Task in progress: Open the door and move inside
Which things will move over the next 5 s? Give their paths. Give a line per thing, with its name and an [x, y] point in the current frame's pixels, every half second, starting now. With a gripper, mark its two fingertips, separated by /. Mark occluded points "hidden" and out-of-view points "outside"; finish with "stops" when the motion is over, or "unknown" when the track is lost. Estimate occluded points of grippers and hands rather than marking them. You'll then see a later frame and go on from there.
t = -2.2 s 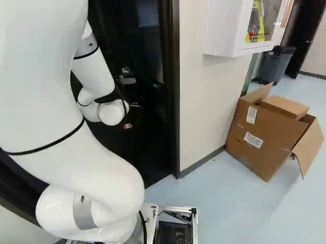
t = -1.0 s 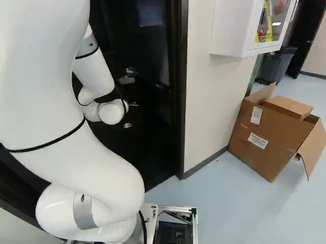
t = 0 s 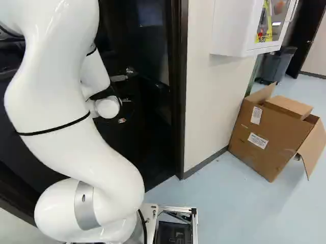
dark wooden door: [70, 105] [69, 104] [68, 103] [64, 102] [60, 100] [56, 100] [52, 99] [47, 99] [41, 100] [36, 102] [34, 104]
black robot gripper: [118, 92]/[132, 93] [110, 91]/[125, 92] [103, 91]/[118, 91] [97, 91]/[112, 91] [91, 92]/[106, 91] [85, 93]/[100, 92] [79, 94]/[93, 93] [71, 96]/[85, 94] [62, 98]/[76, 96] [55, 99]/[69, 98] [52, 100]/[66, 99]

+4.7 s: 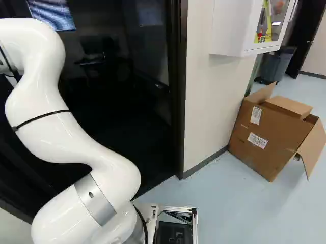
black robot gripper: [52, 100]/[66, 99] [52, 100]/[66, 99] [54, 100]/[68, 99] [59, 100]/[73, 99] [63, 100]/[78, 99] [66, 100]/[82, 99] [72, 100]/[87, 99] [78, 100]/[94, 99] [85, 101]/[101, 100] [92, 101]/[108, 101] [99, 102]/[116, 101]

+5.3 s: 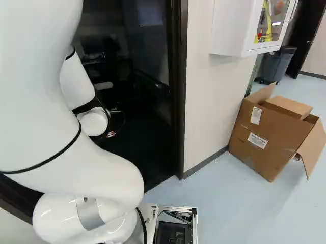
dark wooden door: [33, 104] [33, 104] [33, 104] [33, 104] [37, 105] [42, 106] [46, 109] [48, 113] [49, 117] [51, 123] [51, 129]
black robot gripper: [104, 102]/[121, 101] [112, 102]/[129, 101] [119, 101]/[136, 102] [127, 101]/[144, 102] stops

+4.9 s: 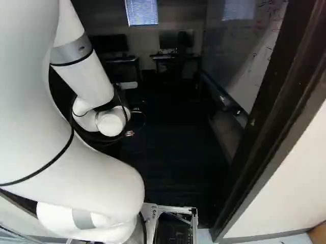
dark wooden door: [51, 128] [51, 135] [48, 142] [45, 148] [40, 155] [35, 162] [31, 169] [26, 177] [22, 187] [18, 197] [16, 205]

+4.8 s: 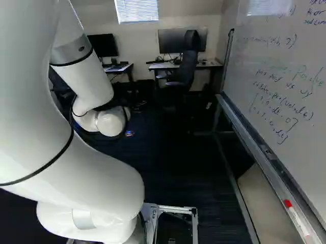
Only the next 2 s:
black robot gripper: [127, 101]/[146, 102] [127, 101]/[146, 102] [129, 102]/[148, 103] [134, 105]/[153, 106] [140, 109]/[160, 111]

